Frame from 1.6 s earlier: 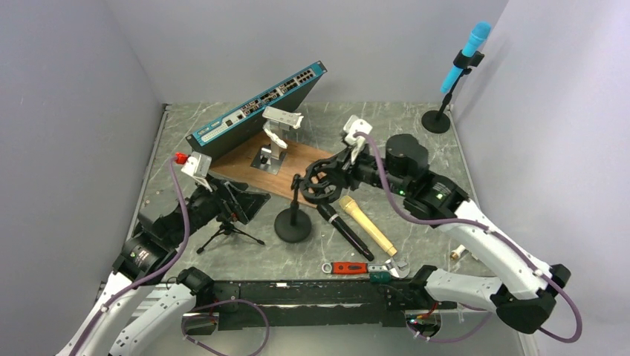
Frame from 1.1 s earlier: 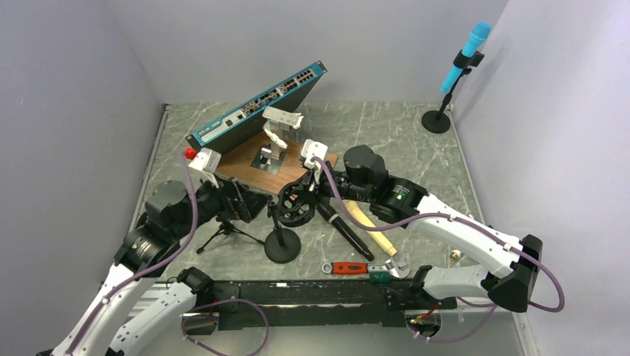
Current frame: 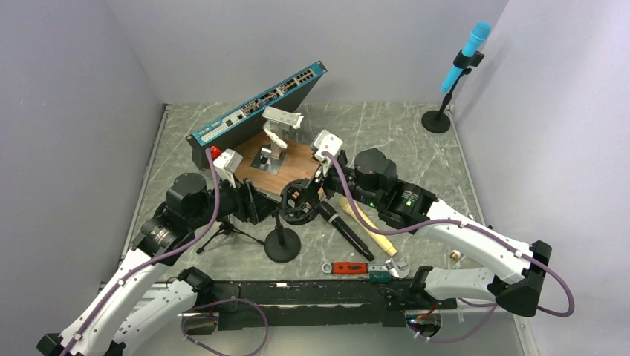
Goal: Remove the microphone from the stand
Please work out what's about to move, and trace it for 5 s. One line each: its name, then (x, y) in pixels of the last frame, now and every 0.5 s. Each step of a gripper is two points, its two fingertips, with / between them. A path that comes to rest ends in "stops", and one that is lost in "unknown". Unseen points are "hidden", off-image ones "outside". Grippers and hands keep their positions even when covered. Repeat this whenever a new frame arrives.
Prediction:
robot's left gripper: (267, 196)/(281, 203) (269, 201)/(280, 207) (270, 211)/(283, 216) (271, 215)/(285, 220) (253, 189)/(277, 198) (233, 171)/(260, 185) (223, 178)/(252, 195) (230, 175)/(257, 192) (235, 176)/(261, 193) stops
robot's right gripper: (292, 184)/(311, 157) (314, 153)/(344, 129) (322, 146)/(356, 128) (327, 144)/(361, 127) (332, 140)/(368, 126) (376, 123)/(411, 127) (428, 81)/(456, 98) (441, 53)/(463, 67) (434, 83)/(457, 94) (443, 82)/(466, 92) (441, 79)/(453, 83)

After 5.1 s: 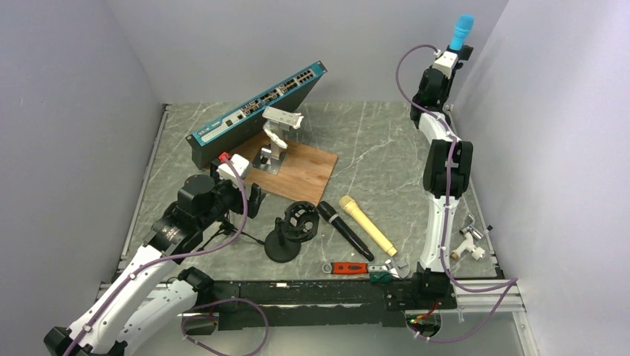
blue microphone: (453, 50) (424, 65) (392, 87) (374, 108) (375, 113) (375, 113) (368, 116) (362, 119) (357, 121) (356, 121) (350, 123)
black round-base stand with clip: (441, 90) (415, 109) (384, 130) (365, 146) (366, 148) (366, 148) (361, 151) (355, 153) stops
robot's left gripper: (239, 177)/(264, 193) (237, 176)/(263, 192) (237, 176)/(263, 193) (238, 176)/(263, 193) (242, 176)/(267, 192) (267, 161)/(288, 178) (278, 169)/(297, 185) (286, 149)/(309, 163) (306, 110)/(336, 118) (339, 102)/(372, 109) (351, 93)/(377, 99)
robot's right gripper: (442, 81)/(450, 84) (417, 93)/(425, 95) (375, 122)/(384, 123) (359, 134)/(369, 135) (356, 134)/(387, 134) (370, 101)/(401, 104) (368, 101)/(380, 102) (343, 104)/(376, 109) (387, 92)/(424, 98) (412, 109)/(448, 117) (409, 110)/(446, 116)

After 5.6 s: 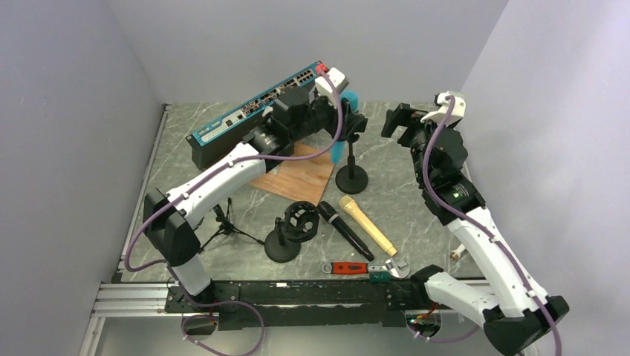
black round-base stand with clip: (351, 157) (351, 161) (351, 162) (351, 162) (351, 162) (353, 165) (353, 165) (353, 165) (353, 166) (346, 166) (347, 169)
robot's left gripper: (349, 106)/(362, 117) (347, 113)/(352, 126) (347, 114)/(350, 127) (348, 113)/(351, 125) (348, 112)/(351, 125) (349, 114)/(353, 125) (354, 111)/(358, 121) (353, 110)/(357, 120) (353, 111)/(357, 120) (360, 108)/(364, 117) (361, 112)/(364, 121)
robot's right gripper: (390, 110)/(424, 116) (377, 137)/(398, 128) (357, 139)/(366, 118) (345, 140)/(350, 121) (348, 139)/(351, 122) (352, 137)/(354, 125) (354, 140)/(361, 120) (354, 138)/(360, 118) (355, 132)/(358, 121) stops

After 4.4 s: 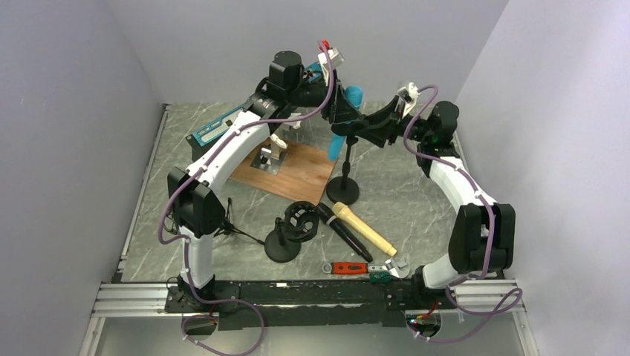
blue microphone: (345, 122) (345, 126) (346, 125) (346, 124) (341, 115) (332, 81) (268, 89) (217, 122) (205, 144) (208, 150) (215, 151)
black round-base stand with clip: (345, 165) (346, 169) (347, 169) (346, 168) (346, 165) (347, 158) (350, 149) (351, 146) (351, 146) (351, 146) (351, 152)
robot's left gripper: (360, 108)/(364, 116) (361, 112)/(364, 121) (362, 111)/(365, 120) (363, 111)/(365, 119) (361, 106)/(364, 114) (363, 66)/(366, 77) (251, 51)/(263, 76) (220, 112)/(239, 123) (199, 120)/(220, 130) (210, 127)/(229, 137) (217, 128)/(235, 138)
robot's right gripper: (356, 131)/(359, 121) (355, 134)/(360, 118) (356, 133)/(359, 122) (355, 138)/(360, 123) (357, 131)/(360, 125) (357, 131)/(360, 123) (364, 123)/(371, 116) (350, 129)/(375, 117) (361, 110)/(389, 106) (363, 86)/(395, 89) (364, 117)/(392, 123)

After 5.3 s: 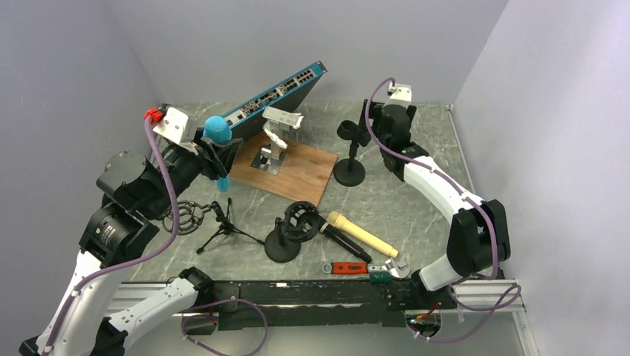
blue microphone: (219, 151) (244, 144) (259, 140) (278, 144) (295, 134) (346, 141) hidden (366, 207) (368, 213) stops
robot's left gripper: (224, 128)/(242, 138) (243, 120)/(259, 124) (256, 112)/(267, 112) (281, 120)/(289, 120) (276, 123)/(289, 132) (221, 126)/(248, 140) (222, 132)/(250, 145) (218, 133)/(247, 146) (231, 134)/(258, 147) (234, 132)/(261, 145) (222, 126)/(250, 140)
robot's right gripper: (364, 116)/(393, 120) (342, 101)/(371, 96) (278, 159)/(289, 135) (271, 153)/(275, 145) (286, 143)/(291, 134) (339, 143)/(349, 137) (365, 175)/(373, 168) (364, 207)/(369, 199) (363, 216)/(368, 209) (359, 215)/(369, 201) (341, 179)/(366, 158)

